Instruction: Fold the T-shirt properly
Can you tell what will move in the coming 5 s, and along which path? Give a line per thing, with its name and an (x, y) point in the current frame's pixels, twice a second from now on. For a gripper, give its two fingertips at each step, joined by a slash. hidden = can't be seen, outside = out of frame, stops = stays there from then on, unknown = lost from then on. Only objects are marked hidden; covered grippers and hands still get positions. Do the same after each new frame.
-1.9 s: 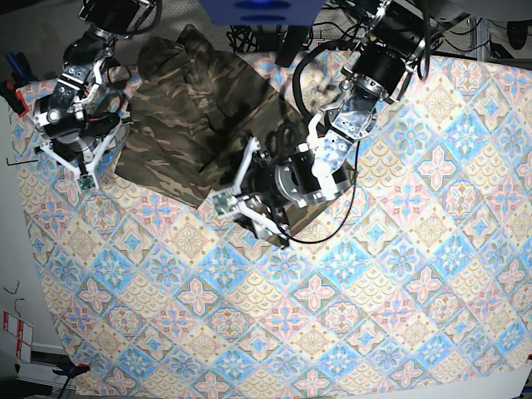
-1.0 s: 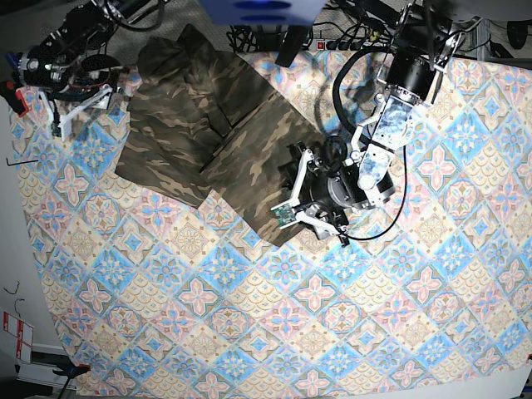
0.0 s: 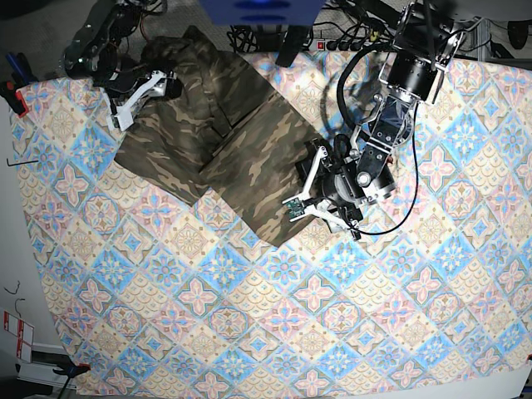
camouflage T-shirt: (215, 137) (219, 139) (214, 154) (210, 169) (209, 179) (209, 184) (207, 182) (207, 182) (207, 182) (227, 189) (205, 179)
robot's left gripper: (307, 201)/(296, 175) (307, 201)/(297, 175) (330, 196)/(318, 172) (341, 194)/(327, 171) (338, 179)/(324, 156) (336, 172)/(323, 149) (336, 175)/(322, 151) (327, 170)/(314, 146) (329, 169)/(317, 145) (329, 172)/(317, 148) (332, 181)/(319, 157)
robot's right gripper: (182, 84)/(158, 84) (200, 98)/(186, 99) (192, 98)/(188, 98) (148, 138)/(145, 138) (164, 164)/(161, 165) (146, 178)/(127, 184) (80, 163)/(58, 163) (101, 133)/(74, 131) (116, 126)/(95, 119) (179, 125)/(163, 126) (134, 123)/(132, 122)

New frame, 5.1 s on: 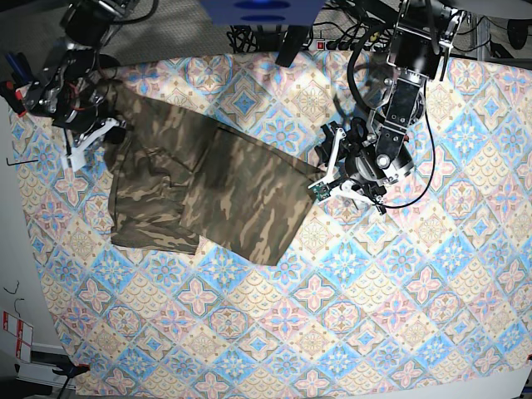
camouflage T-shirt: (198, 176) (145, 187) (158, 192) (172, 198) (204, 195) (226, 192) (232, 191) (239, 190) (242, 188) (244, 184) (245, 183)
robot's left gripper: (332, 180)/(319, 156) (345, 188)/(330, 165) (328, 194)/(314, 171) (319, 201)/(305, 178) (286, 202)/(274, 179) (287, 198)/(274, 176) (377, 230)/(354, 215) (373, 215)/(351, 200) (364, 213)/(343, 196) (362, 211)/(341, 194) (342, 206)/(324, 184)
robot's right gripper: (116, 132)/(114, 132) (63, 165)/(61, 164) (79, 203)/(77, 203) (126, 191)/(124, 193) (184, 180)/(182, 183) (246, 161)/(245, 165) (246, 145)/(246, 148) (262, 132)/(266, 153) (307, 171)/(307, 196) (303, 192)/(294, 217) (225, 159)/(216, 180)

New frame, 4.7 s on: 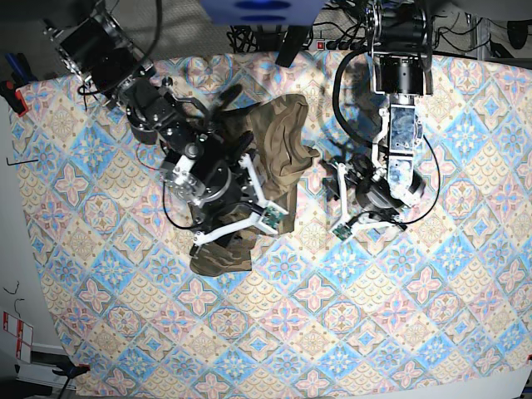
camouflage T-shirt: (245, 183) (244, 183) (244, 183) (239, 184) (236, 186) (236, 187) (236, 188) (219, 201) (206, 211) (205, 212) (195, 224)
robot's left gripper: (347, 203)/(328, 184) (322, 203)/(307, 178) (295, 168)/(293, 163) (269, 203)/(266, 197) (274, 136)/(272, 130) (274, 112)/(274, 106) (280, 178)/(278, 172) (254, 192)/(252, 188) (238, 251)/(234, 246) (261, 155)/(259, 150) (228, 193)/(225, 188)
robot's right gripper: (247, 189)/(235, 211) (213, 155)/(210, 164) (206, 149)/(205, 150) (218, 161)/(218, 162) (173, 189)/(173, 190) (174, 185)/(173, 186) (175, 152)/(174, 153) (175, 148)/(174, 149) (174, 148)/(173, 149) (174, 148)/(173, 148) (175, 135)/(174, 136)

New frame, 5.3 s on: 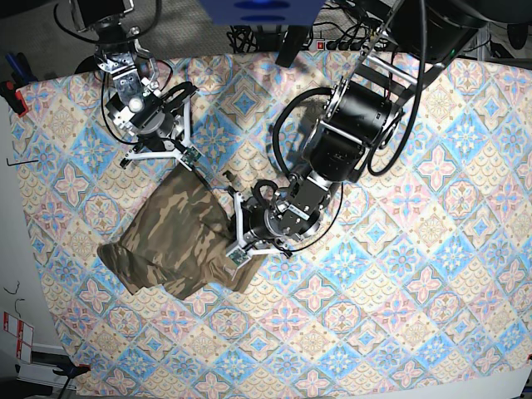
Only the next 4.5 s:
robot's left gripper: (238, 228)/(234, 224) (245, 263)/(240, 260) (266, 223)/(261, 219) (295, 153)/(291, 148) (340, 88)/(335, 85) (362, 51)/(357, 48) (355, 20)/(351, 18) (356, 15)/(353, 13) (349, 4)/(346, 3) (357, 40)/(353, 38)
robot's right gripper: (175, 126)/(174, 126) (175, 119)/(175, 120) (152, 130)/(151, 131) (147, 101)/(146, 102) (137, 85)/(136, 85) (136, 56)/(135, 56) (152, 13)/(151, 13) (170, 8)/(169, 8) outside (179, 9)/(178, 8)

